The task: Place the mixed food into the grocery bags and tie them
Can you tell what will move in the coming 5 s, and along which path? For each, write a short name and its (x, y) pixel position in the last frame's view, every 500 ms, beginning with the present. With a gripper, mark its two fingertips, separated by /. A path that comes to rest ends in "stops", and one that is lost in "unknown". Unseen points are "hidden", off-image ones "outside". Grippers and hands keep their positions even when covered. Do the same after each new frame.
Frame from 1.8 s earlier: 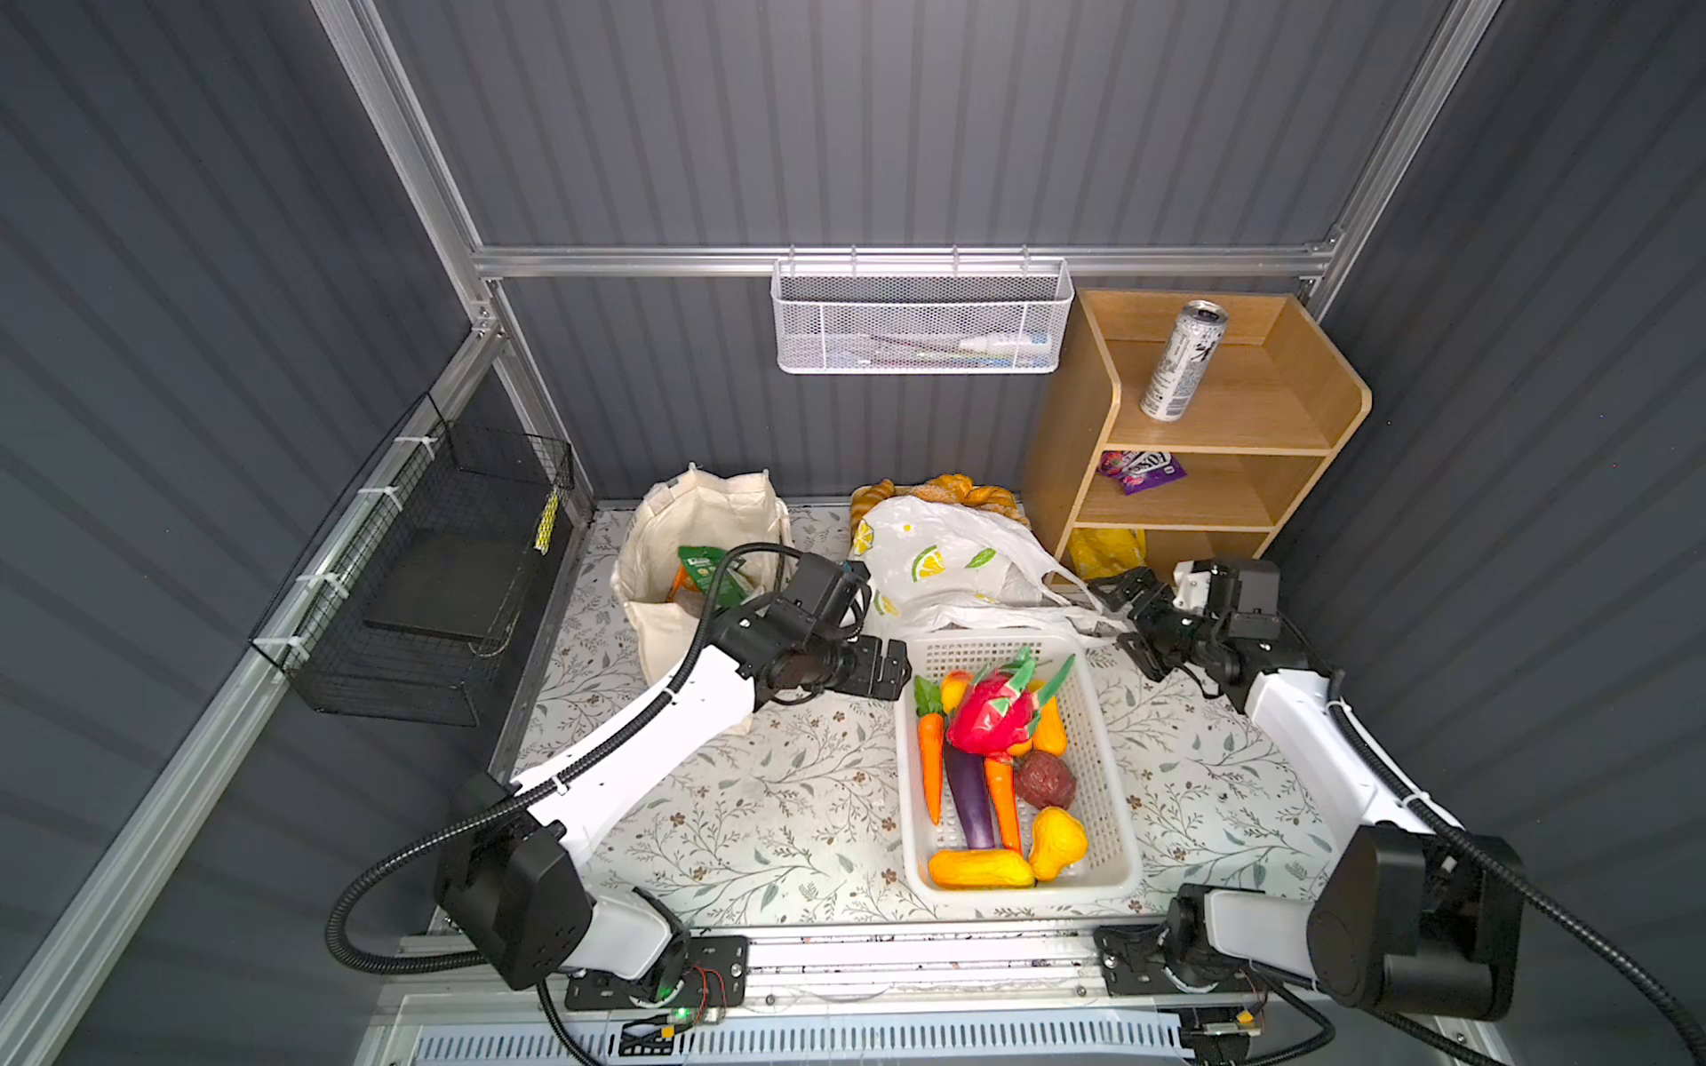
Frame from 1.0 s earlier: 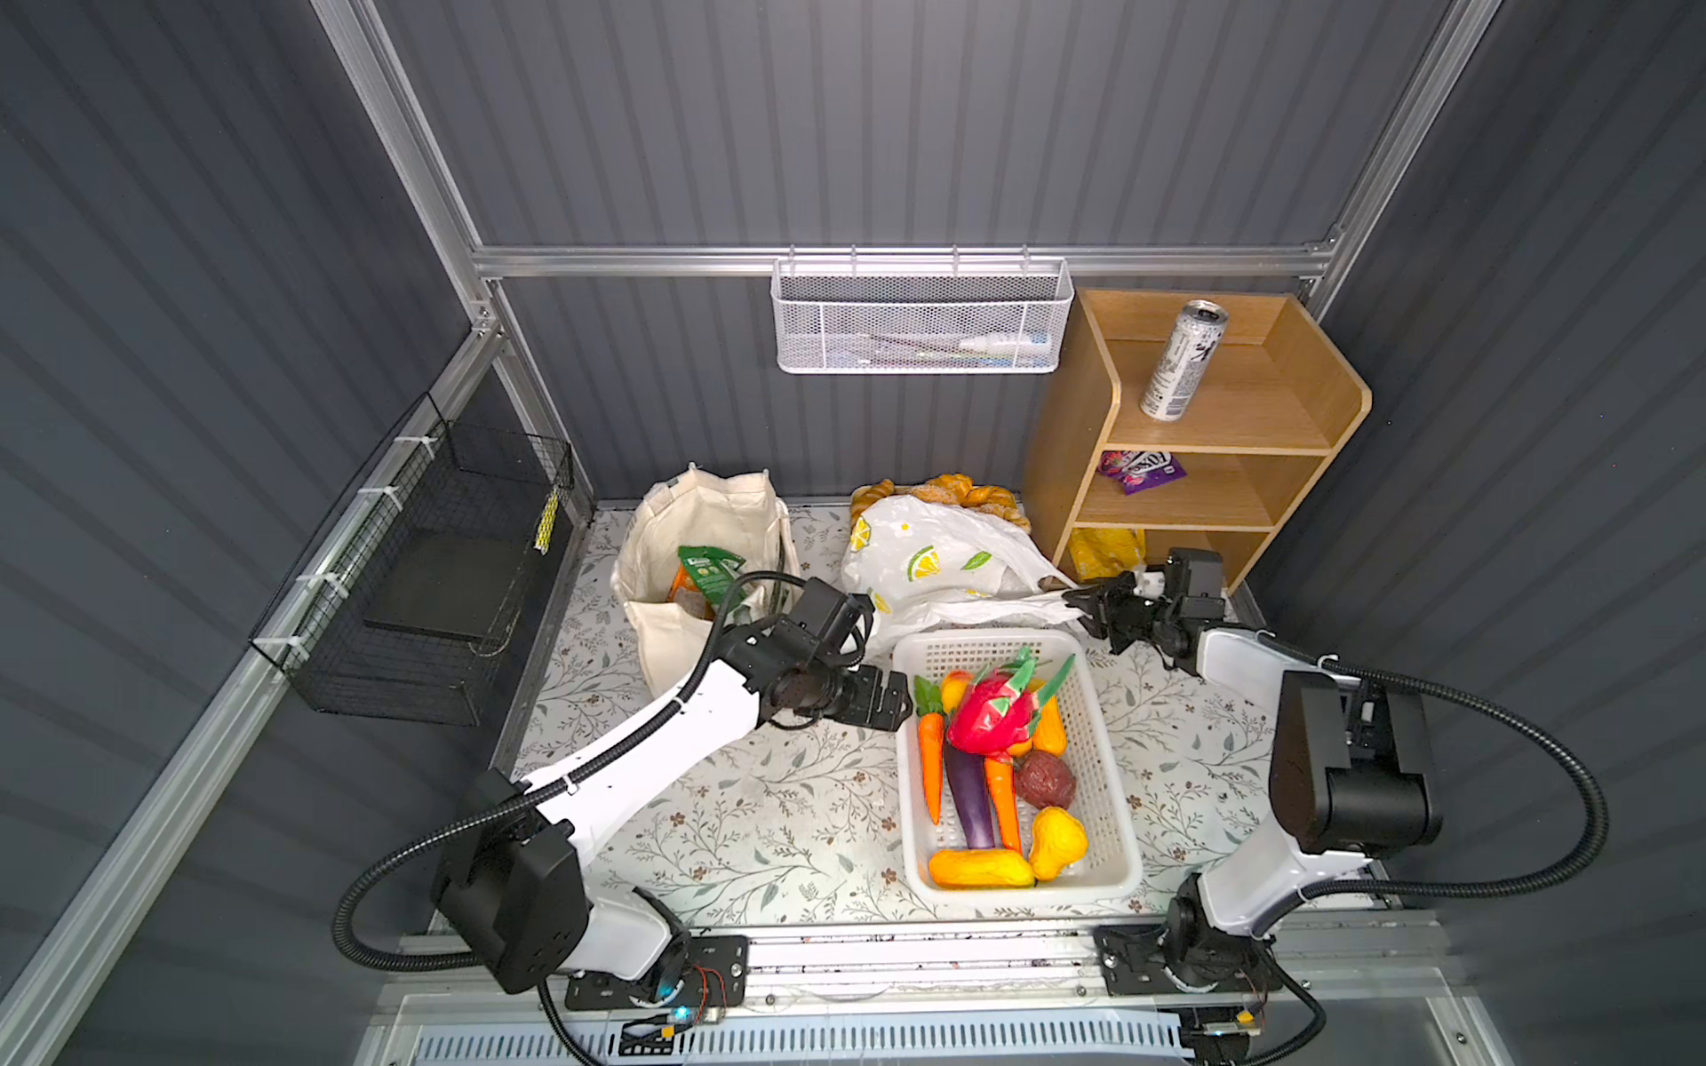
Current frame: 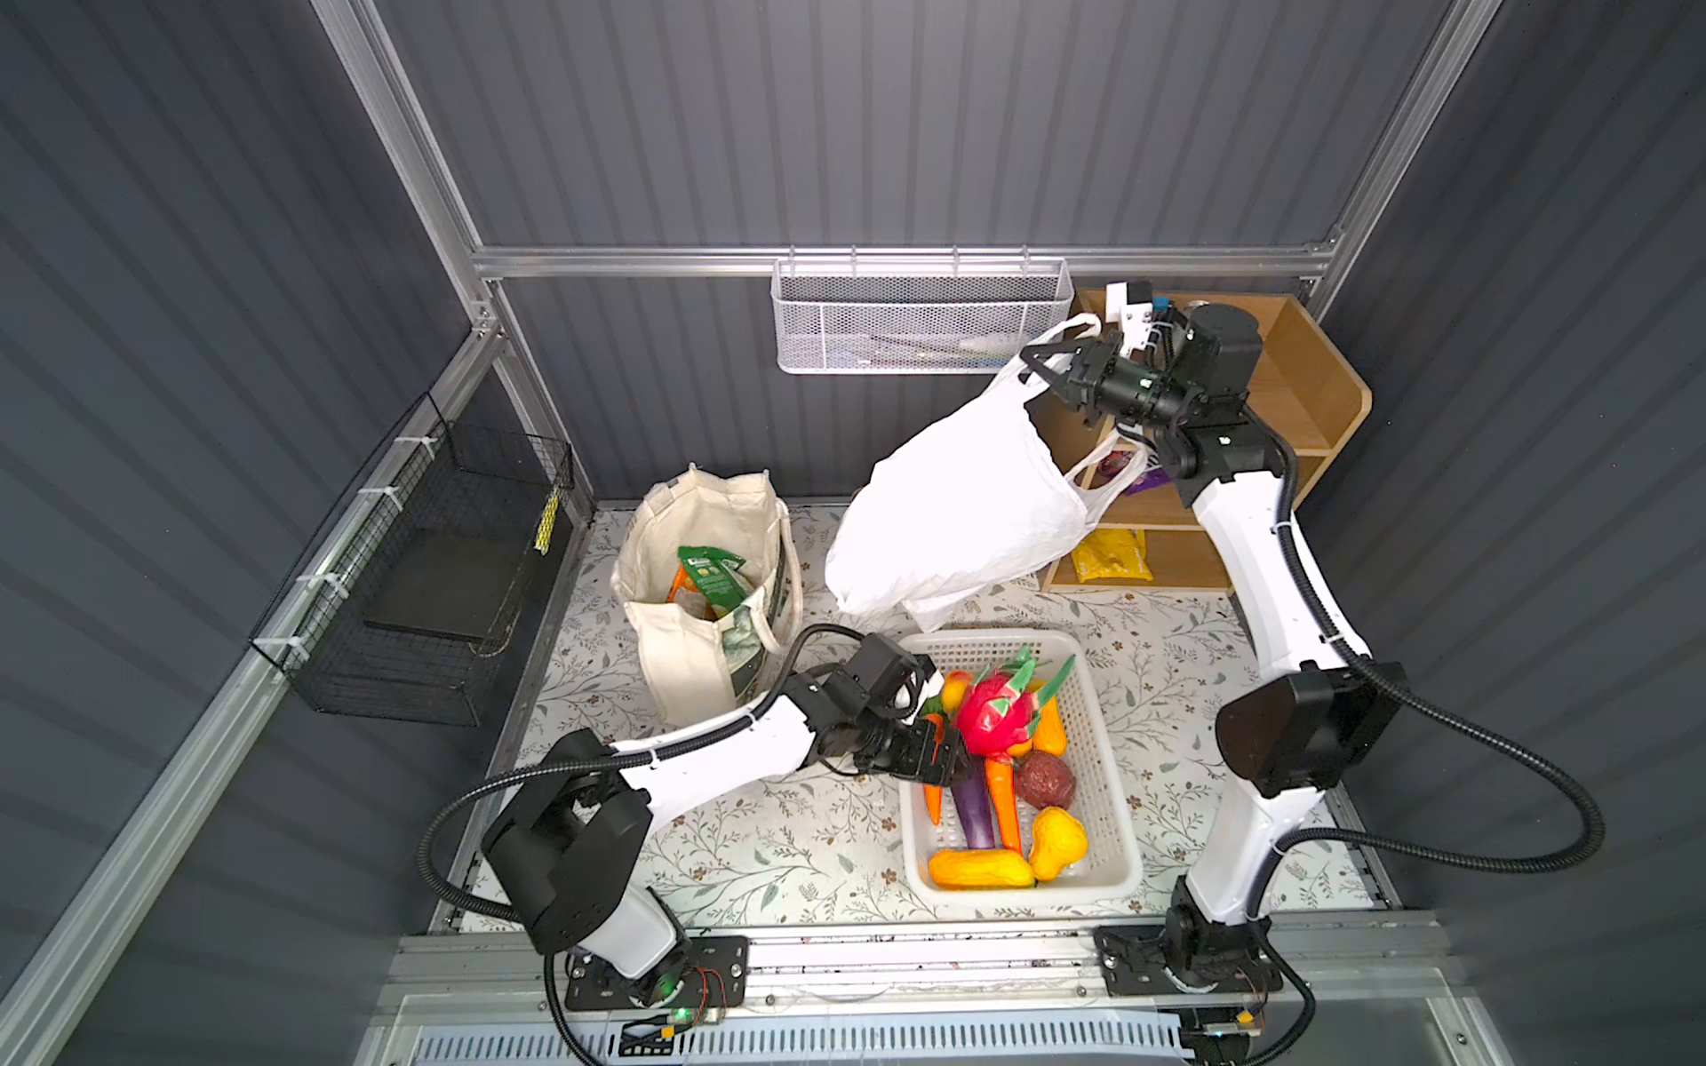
white plastic grocery bag: (965, 501) (981, 501) (976, 522) (939, 583) (922, 613) (913, 598) (907, 588) (915, 598) (916, 618) (906, 640) (901, 642)
white plastic basket: (1016, 762) (1074, 754) stops
purple eggplant: (970, 794) (1024, 784) stops
orange carrot: (1002, 792) (1056, 781) stops
orange carrot: (933, 749) (984, 738) stops
pink dragon fruit: (997, 712) (1050, 704) stops
yellow pear: (1058, 842) (1114, 831) stops
long orange-yellow squash: (981, 869) (1037, 855) stops
dark red round fruit: (1045, 778) (1098, 770) stops
robot's left gripper: (916, 766)/(973, 775) (968, 744)/(1025, 753) (894, 707)/(957, 734) (871, 564)/(946, 598) (873, 518)/(942, 543) (927, 542)/(932, 544) (916, 536)/(917, 536) (931, 555)/(931, 556) (893, 538)/(931, 566) (911, 593)/(911, 594) (910, 590)/(910, 591)
robot's right gripper: (1020, 353)/(1020, 354) (1017, 354)/(1017, 356) (971, 407)/(972, 408) (924, 477)/(925, 477) (916, 490)/(918, 491) (911, 477)/(931, 483) (964, 439)/(995, 436) (930, 435)/(940, 434) (930, 481)/(937, 484) (1027, 560)/(1064, 573) (1043, 641)/(1094, 665)

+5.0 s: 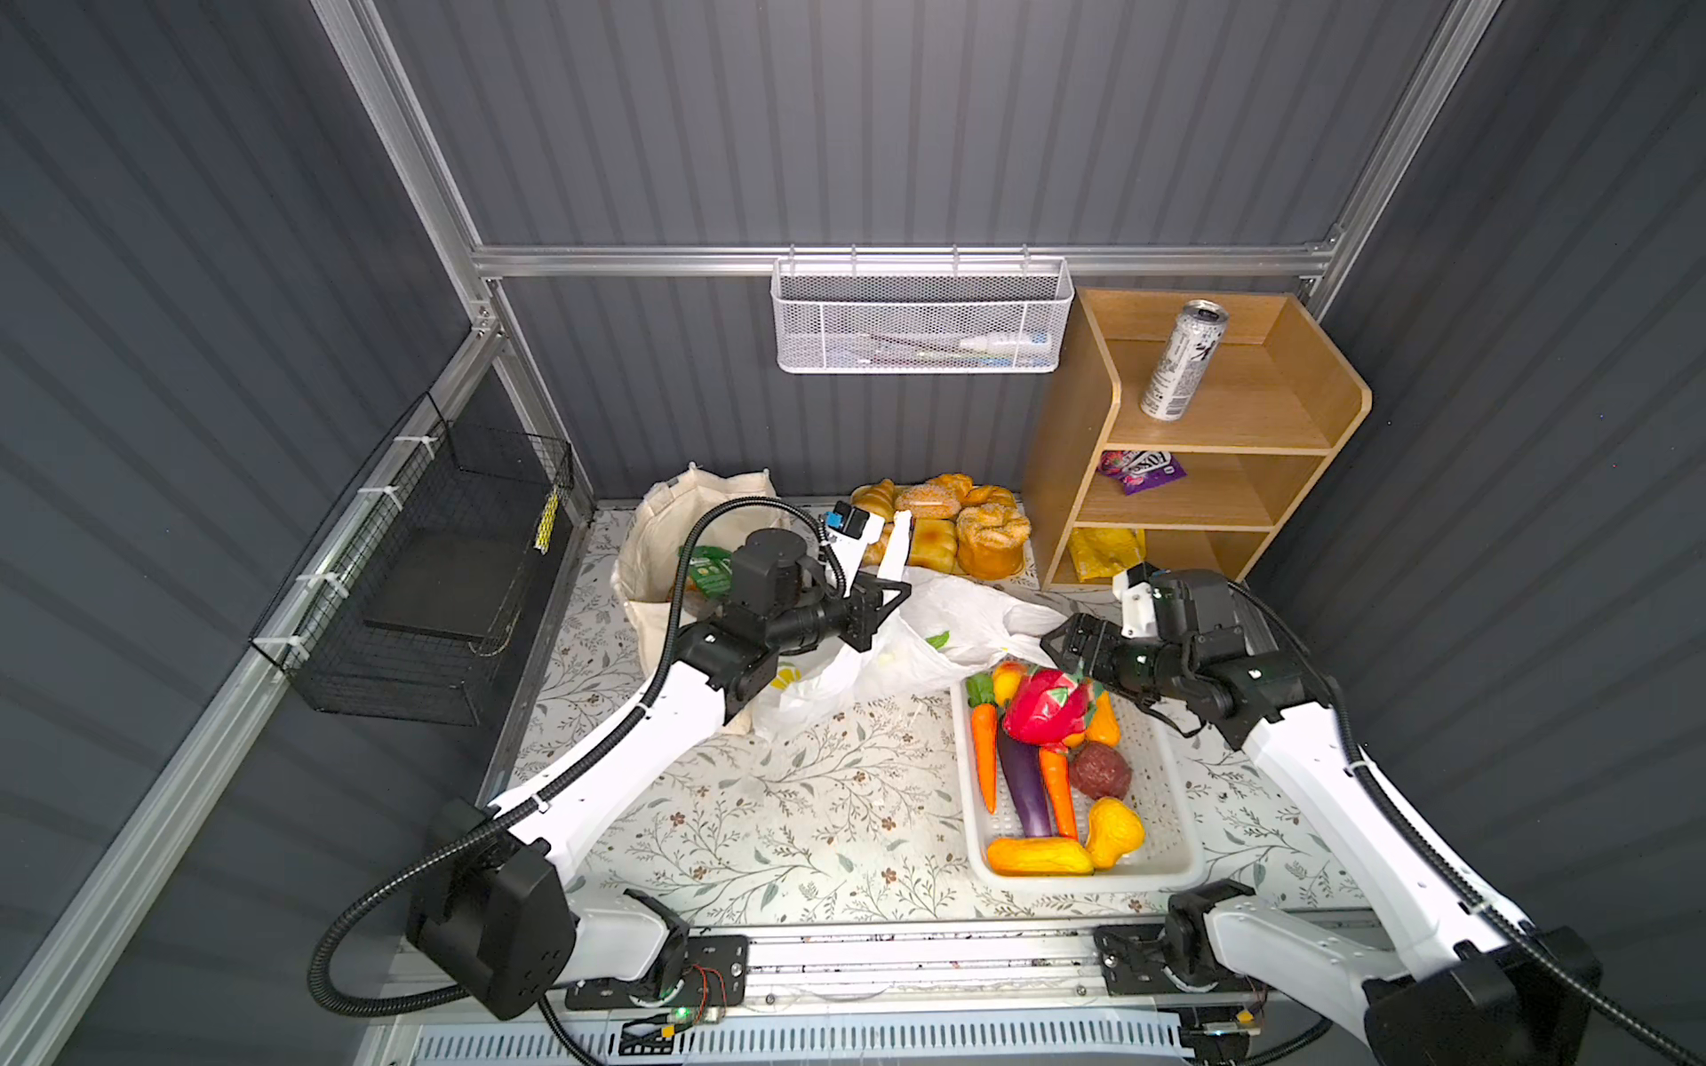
white plastic grocery bag: (901, 642) (896, 629) (916, 627) (933, 627) (931, 628) (930, 628) (918, 627) (898, 632) stops
purple eggplant: (1024, 784) (1024, 784) (1024, 784) (1024, 784) (1024, 784) (1024, 784) (1024, 784) (1024, 784) (1032, 774) (1045, 757) (1047, 757)
orange carrot: (984, 738) (984, 738) (984, 738) (984, 738) (984, 738) (984, 738) (984, 738) (984, 738) (993, 728) (1008, 712) (1008, 712)
long orange-yellow squash: (1037, 855) (1037, 855) (1037, 855) (1037, 855) (1037, 855) (1037, 855) (1037, 855) (1037, 855) (1042, 843) (1050, 823) (1050, 823)
robot's left gripper: (910, 590)/(910, 591) (887, 581)/(926, 610) (878, 501)/(924, 522) (923, 592)/(969, 617) (924, 598)/(973, 622) (922, 578)/(966, 593) (930, 595)/(930, 595) (899, 559)/(899, 559) stops
robot's right gripper: (1043, 641)/(1094, 665) (1032, 587)/(1034, 588) (1020, 546)/(1021, 547) (1017, 536)/(1018, 537) (1015, 543)/(1016, 544) (1018, 544)/(1018, 546) (1018, 539)/(1028, 556) (1017, 658)/(1045, 668) (972, 728)/(1009, 733) (1003, 720)/(1044, 721) (1016, 760)/(1062, 760)

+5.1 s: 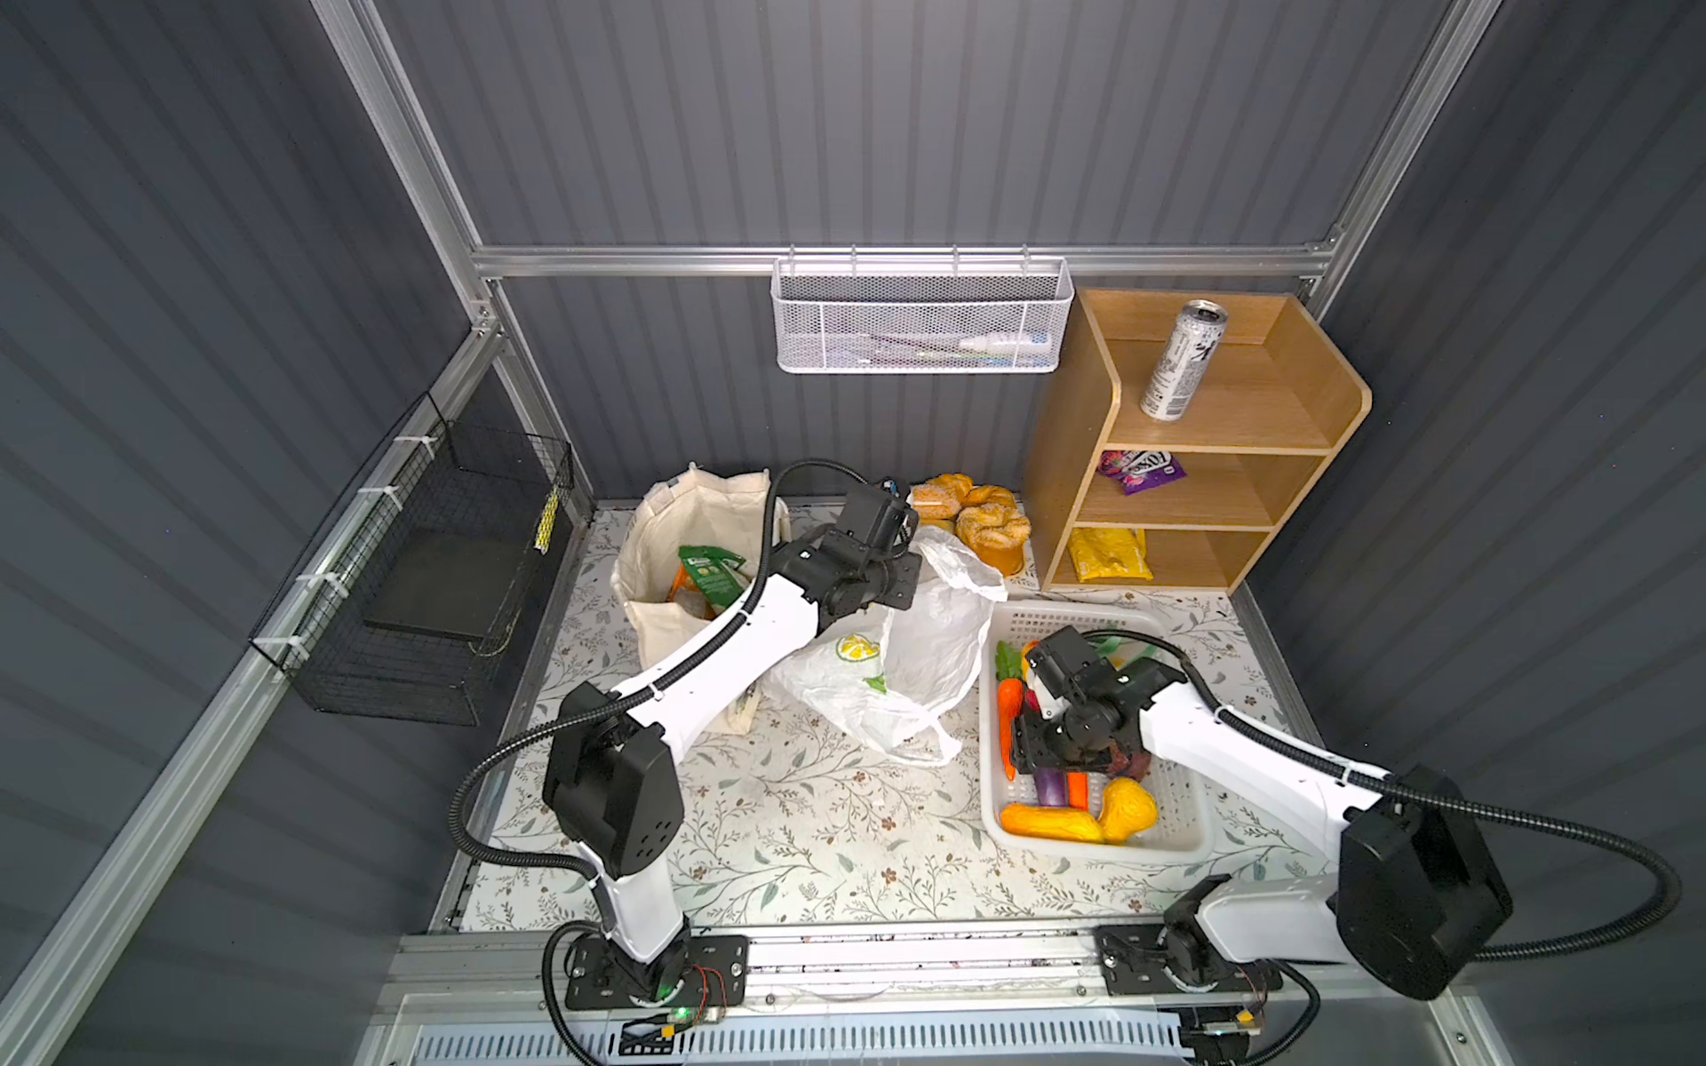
purple eggplant: (1048, 757) (1050, 754) (1048, 752) (1051, 738) (1059, 687) (1072, 660) (1018, 707) hidden hidden hidden hidden
pink dragon fruit: hidden hidden (1085, 666) (1096, 666) hidden (1049, 709) stops
long orange-yellow squash: (1050, 823) (1053, 818) (1056, 818) (1045, 814) (1016, 807) stops
robot's right gripper: (1013, 759)/(1060, 758) (1026, 762)/(1077, 760) (1019, 781)/(1067, 777) (1037, 774)/(1065, 772) (1044, 742)/(1071, 744) (1042, 698)/(1064, 694) (1013, 782)/(1024, 774) (959, 720)/(973, 720) (899, 621)/(928, 635) (942, 619)/(973, 629) (1020, 699)/(1061, 710)

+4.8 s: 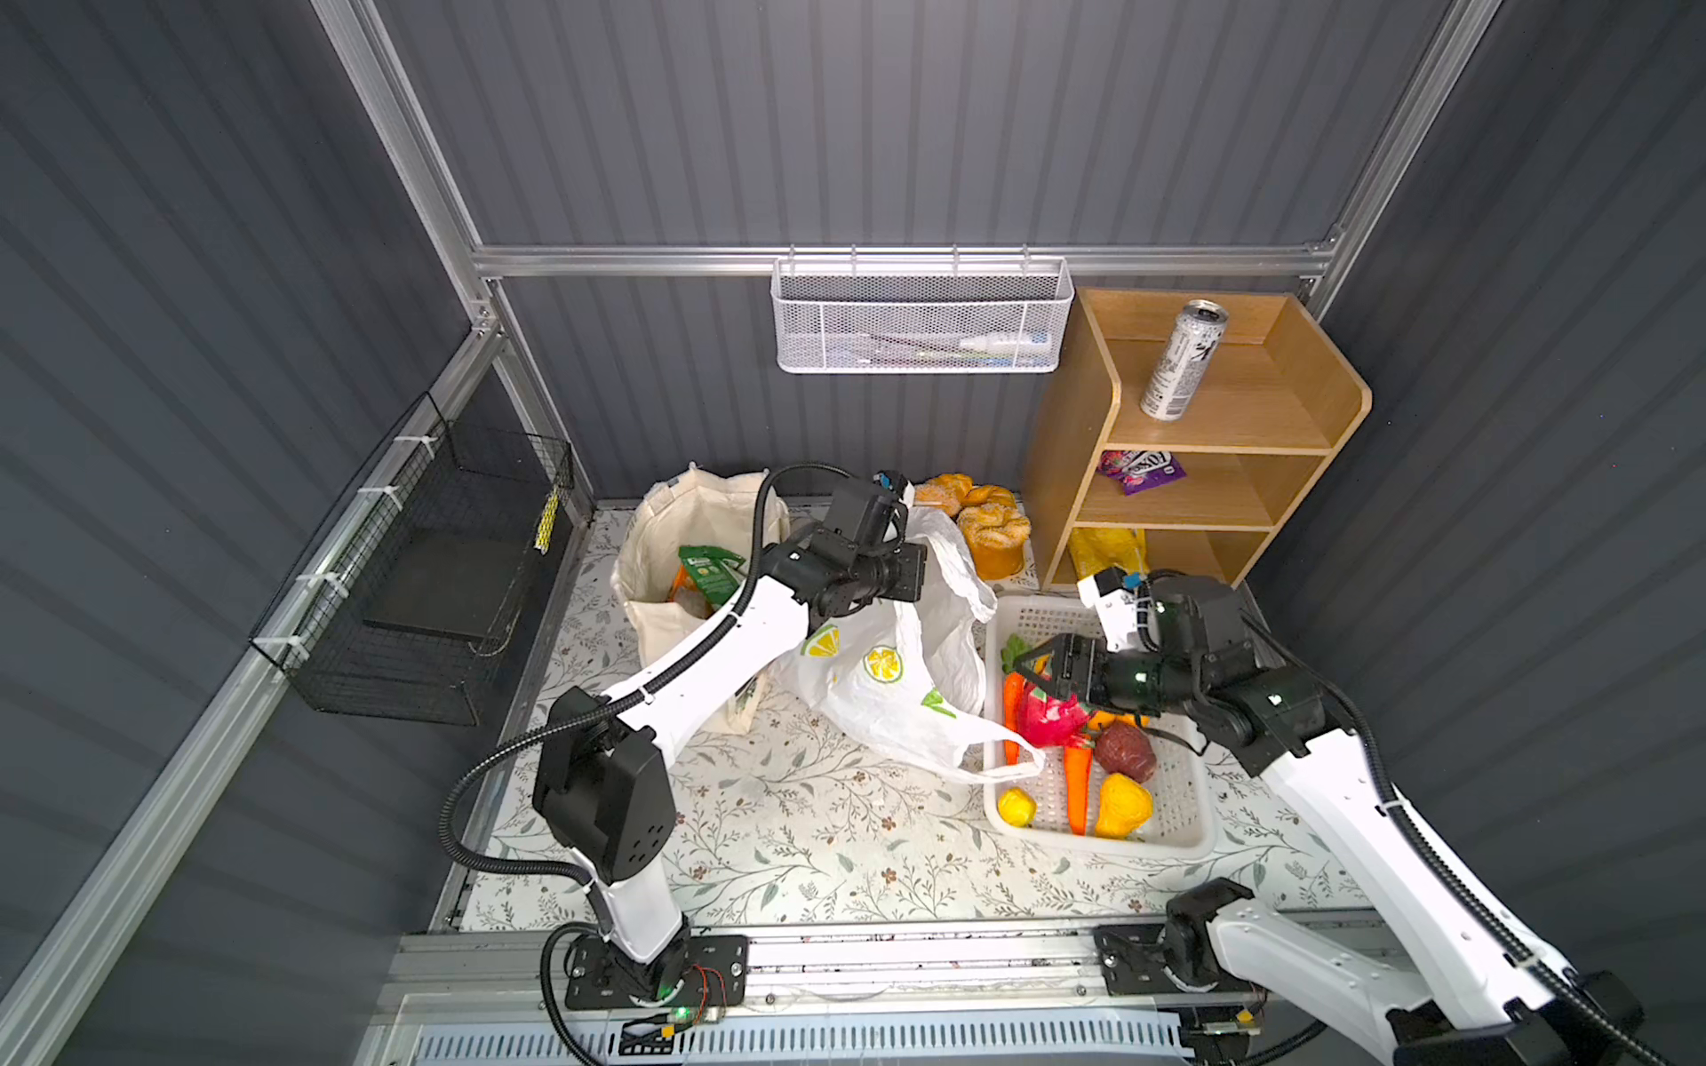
white plastic basket: (1098, 725) (1098, 725) (1098, 725) (1097, 723) (1078, 706) (1067, 713) (1067, 712) (1059, 706) stops
orange carrot: (1077, 778) (1077, 778) (1077, 778) (1076, 776) (1057, 757) (1046, 768) (1046, 769) (1040, 762) (1035, 757) stops
orange carrot: (1013, 704) (1013, 704) (1013, 704) (1012, 702) (993, 687) (977, 695) (977, 696) (968, 690) (965, 685) stops
pink dragon fruit: (1053, 712) (1049, 708) (1048, 705) (1046, 702) (1027, 688) (1014, 699) (1012, 699) (1005, 695) (1000, 688) stops
yellow pear: (1122, 805) (1122, 805) (1122, 805) (1121, 803) (1107, 784) (1102, 797) (1102, 798) (1092, 790) (1090, 782) stops
long orange-yellow squash: (1016, 807) (1016, 807) (1016, 807) (1014, 805) (993, 784) (982, 796) (982, 799) (976, 790) (973, 786) (978, 770) (980, 765)
robot's right gripper: (1015, 664)/(1053, 675) (1027, 715)/(1073, 724) (1061, 754)/(1106, 760) (1056, 770)/(1101, 776) (1037, 742)/(1081, 746) (1049, 776)/(1095, 772) (1031, 781)/(1080, 775) (1016, 776)/(1064, 767) (1019, 808)/(1067, 798) (1018, 802)/(1041, 798) (1038, 762)/(1045, 761)

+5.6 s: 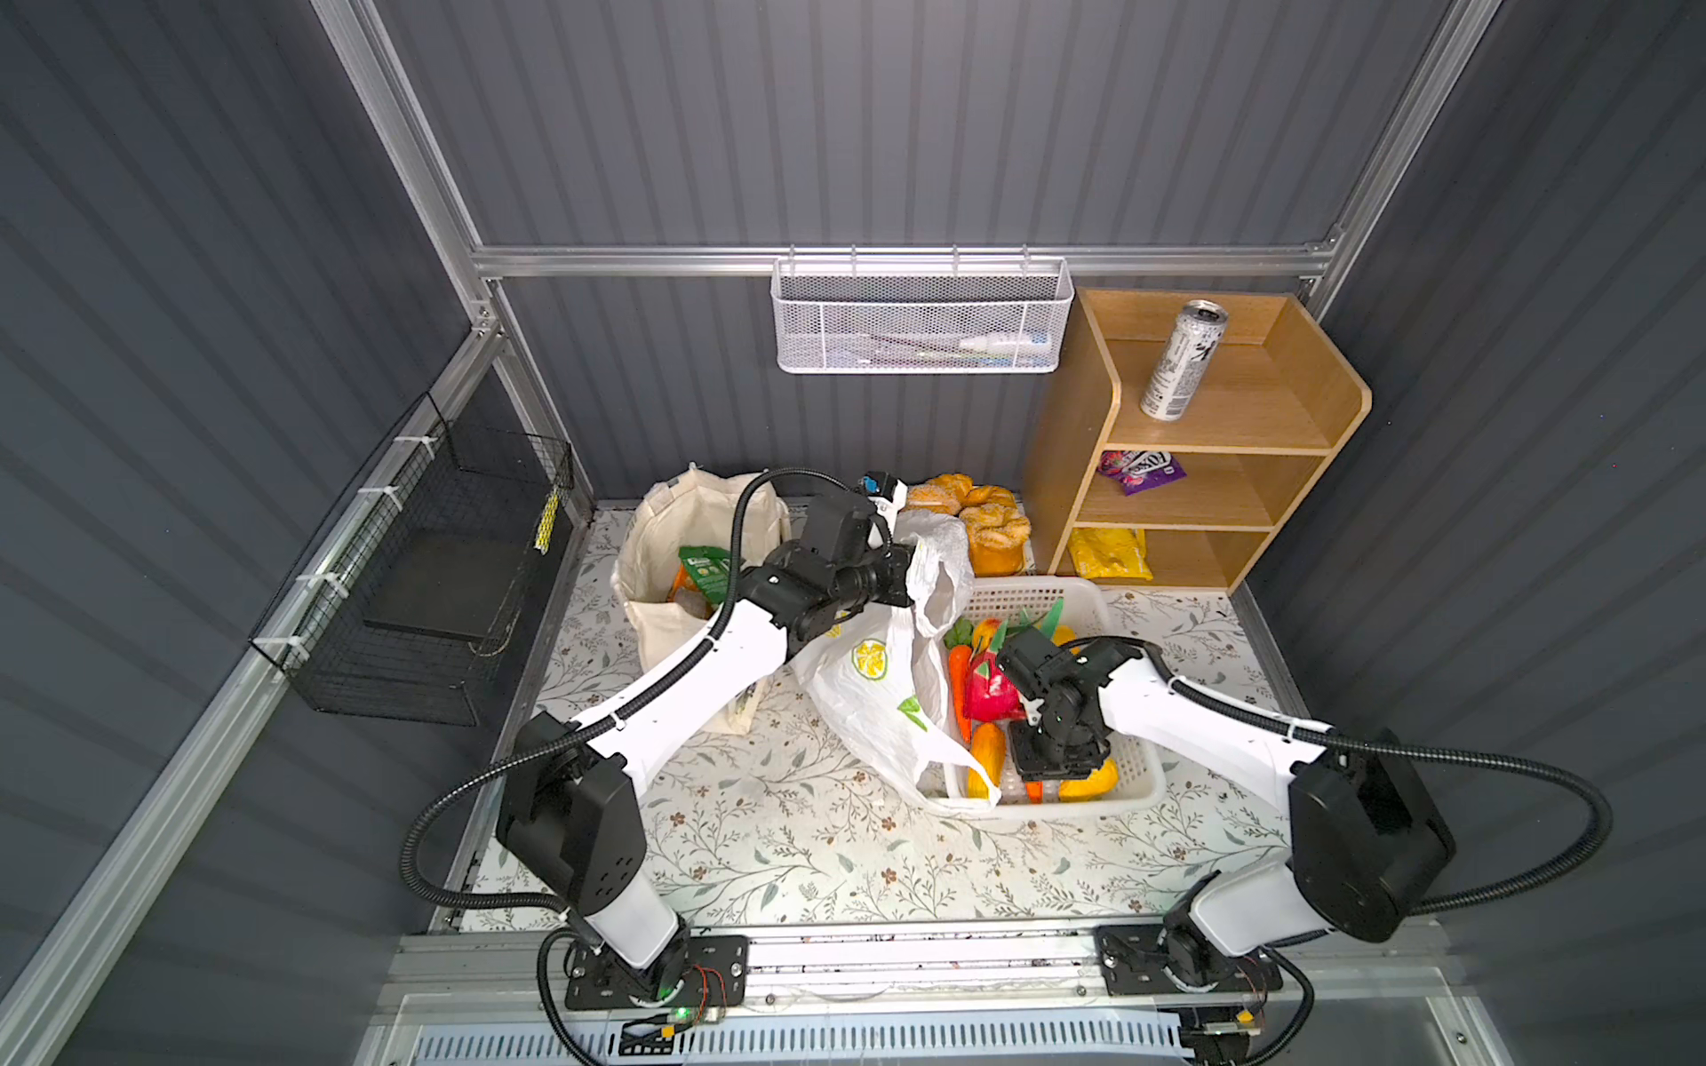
orange carrot: (1029, 741) (1027, 715) (1031, 702) (1044, 677) (1027, 682) (960, 712) (944, 698) hidden hidden hidden hidden
robot's right gripper: (1023, 776)/(1052, 774) (1021, 780)/(1038, 779) (1031, 762)/(1042, 762) (1050, 747)/(1061, 748) (1040, 763)/(1049, 761) (990, 801)/(998, 799) (966, 758)/(974, 756) (923, 690)/(936, 689) (915, 683)/(949, 682) (1006, 678)/(1051, 686) (1055, 668)/(1098, 692)

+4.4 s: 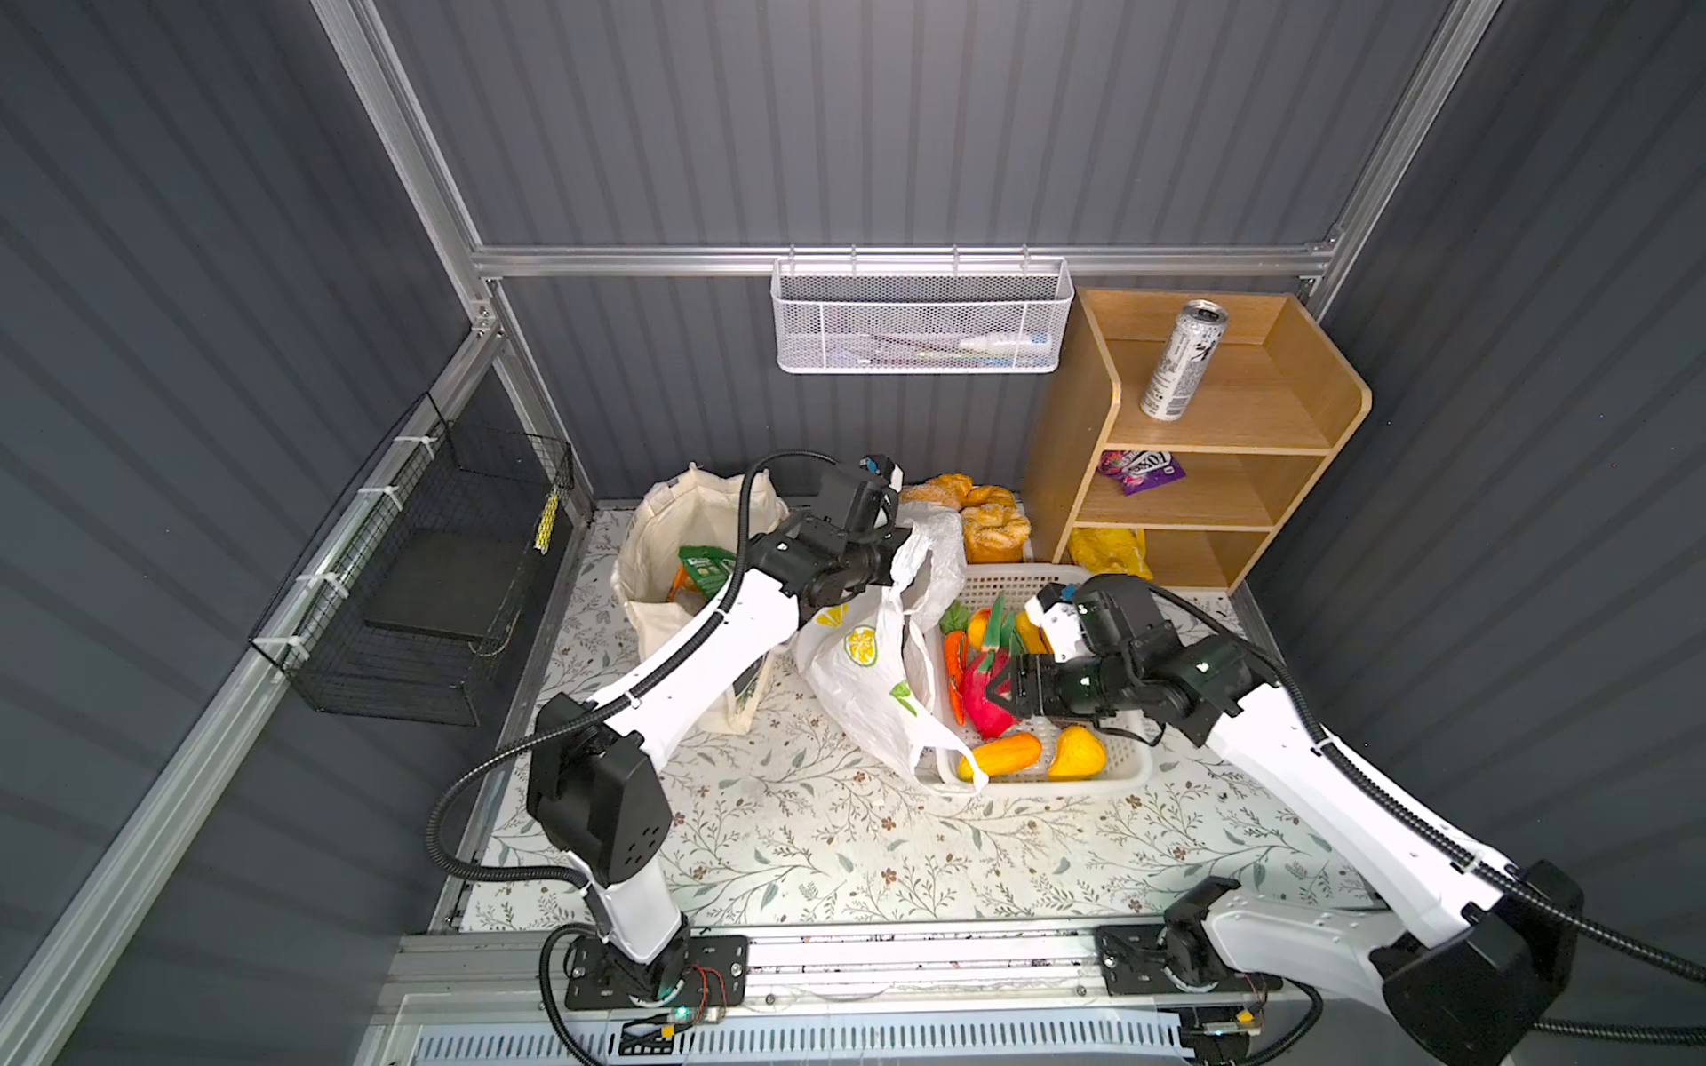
white plastic grocery bag: (882, 653) (882, 650) (886, 654) (891, 657) (896, 657) (895, 653) (897, 638) (913, 624) stops
white plastic basket: (1042, 680) (1042, 680) (1079, 685) (1101, 688) stops
orange carrot: (954, 664) (954, 664) (991, 669) (1013, 672) stops
pink dragon fruit: (992, 685) (992, 685) (1035, 692) (1061, 696) (1061, 696) hidden (1061, 696) stops
yellow pear: (1080, 754) (1080, 754) (1125, 756) (1152, 757) (1152, 757) hidden (1152, 757) stops
long orange-yellow squash: (1000, 760) (1000, 760) (1050, 765) (1080, 768) stops
dark red round fruit: (1066, 698) (1066, 698) (1101, 700) (1122, 701) (1122, 701) hidden hidden (1122, 701) stops
robot's left gripper: (908, 550)/(908, 550) (905, 542)/(905, 543) (907, 547)/(907, 547) (910, 548)/(911, 548) (917, 562)/(917, 562) (918, 558)/(918, 558) (884, 523)/(885, 523) (839, 544)/(839, 544) (833, 569)/(860, 559) (827, 553)/(877, 544) (865, 507)/(920, 520)
robot's right gripper: (987, 691)/(1029, 695) (1047, 667)/(1091, 688) (1135, 668)/(1170, 706) (1004, 600)/(1046, 606) (965, 685)/(1008, 677) (959, 757)/(996, 750) (998, 620)/(1000, 620) (1005, 582)/(1007, 581) (1033, 562)/(1035, 561) (1015, 590)/(1017, 588) (1016, 584)/(1019, 582)

